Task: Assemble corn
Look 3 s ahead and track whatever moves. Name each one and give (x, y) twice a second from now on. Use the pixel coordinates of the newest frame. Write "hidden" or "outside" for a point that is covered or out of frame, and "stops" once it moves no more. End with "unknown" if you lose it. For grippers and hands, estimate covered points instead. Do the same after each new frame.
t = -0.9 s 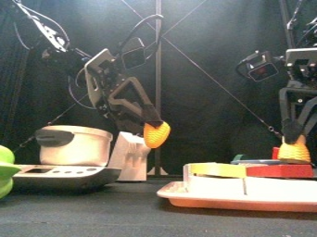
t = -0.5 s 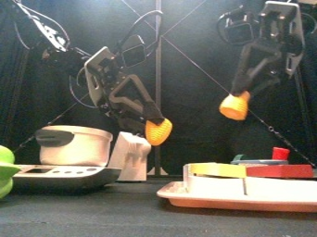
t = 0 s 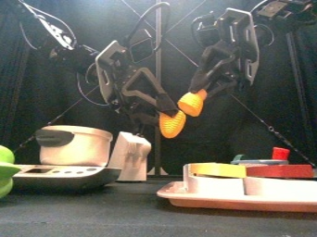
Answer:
yellow corn half with stem: (192, 103) (181, 100) (180, 104) (178, 106) stops
robot's right gripper: (203, 83) (191, 81) (190, 86) (187, 89) (186, 88) (191, 90) (189, 91)

